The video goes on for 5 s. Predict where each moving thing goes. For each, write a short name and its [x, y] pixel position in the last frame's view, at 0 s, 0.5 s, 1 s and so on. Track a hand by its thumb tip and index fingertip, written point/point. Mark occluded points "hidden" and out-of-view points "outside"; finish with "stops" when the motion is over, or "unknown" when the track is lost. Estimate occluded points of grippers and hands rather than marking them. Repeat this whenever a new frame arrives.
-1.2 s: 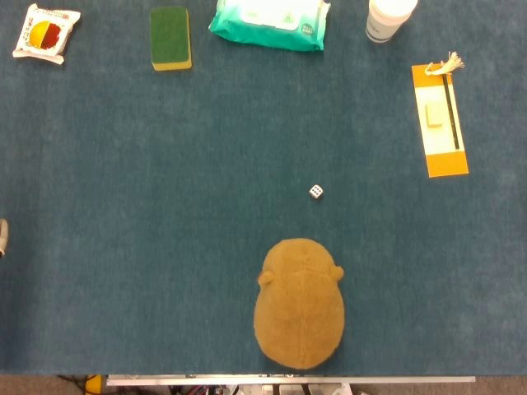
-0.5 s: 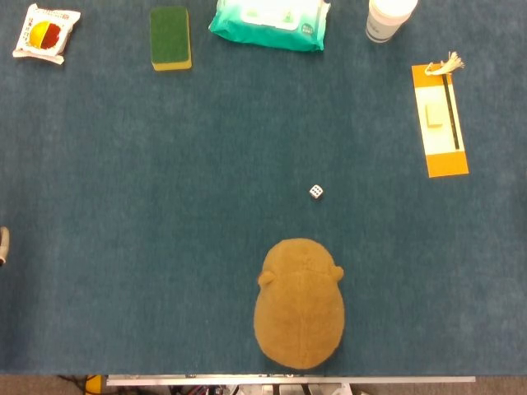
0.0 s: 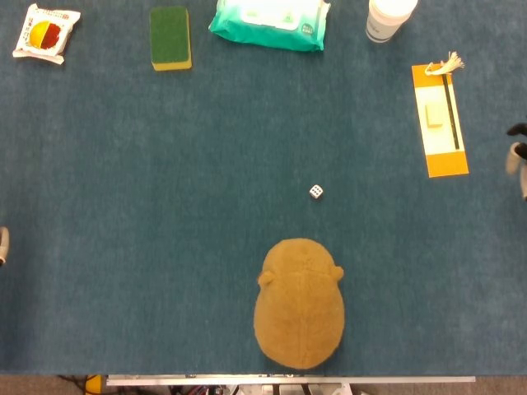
small white die: [316, 192] [316, 192] [316, 192] [316, 192] [316, 192] hidden [316, 192] hidden hidden hidden [326, 180]
left robot hand: [3, 230]/[0, 189] [1, 231]/[0, 192] [0, 232]/[0, 193] [0, 232]/[0, 193] [1, 232]/[0, 193] [1, 234]/[0, 195] [1, 236]/[0, 196] [2, 237]/[0, 198] [2, 238]/[0, 199] [3, 240]/[0, 200] [7, 240]/[0, 200]
right robot hand: [525, 169]/[511, 169] [467, 165]/[438, 150] [404, 169]/[370, 149] [368, 178]/[334, 163] [356, 190]/[324, 177] [340, 201]/[310, 192] [339, 205]/[309, 197] [337, 204]/[307, 196] [335, 200]/[306, 191] [345, 194]/[315, 183] [359, 186]/[330, 173]

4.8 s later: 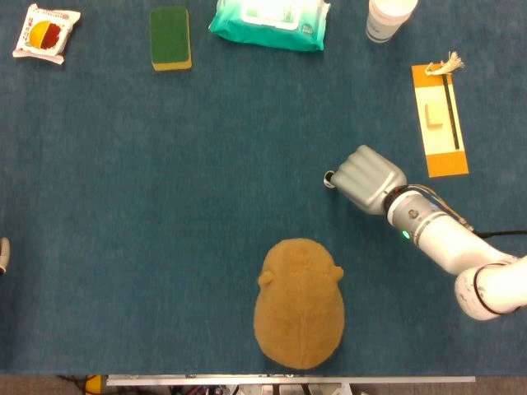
small white die: [329, 181] [325, 180] [325, 180] [325, 180] [325, 180] [324, 179] [317, 176] [314, 173] stops
left robot hand: [5, 240]/[0, 201] [7, 240]/[0, 200] [7, 241]/[0, 202] [7, 241]/[0, 202] [7, 241]/[0, 202] [5, 242]/[0, 203] [5, 243]/[0, 203] [6, 243]/[0, 204] [9, 238]/[0, 197] [13, 218]/[0, 175] [12, 197]/[0, 155]
right robot hand: [357, 190]/[329, 178] [361, 183]/[331, 170] [363, 182]/[333, 169] [368, 188]/[339, 176] [360, 191]/[331, 179] [354, 189]/[325, 178] [348, 185]/[318, 172] [345, 180]/[315, 166] [369, 166]/[331, 138] [445, 156]/[401, 106] [509, 165]/[469, 106]

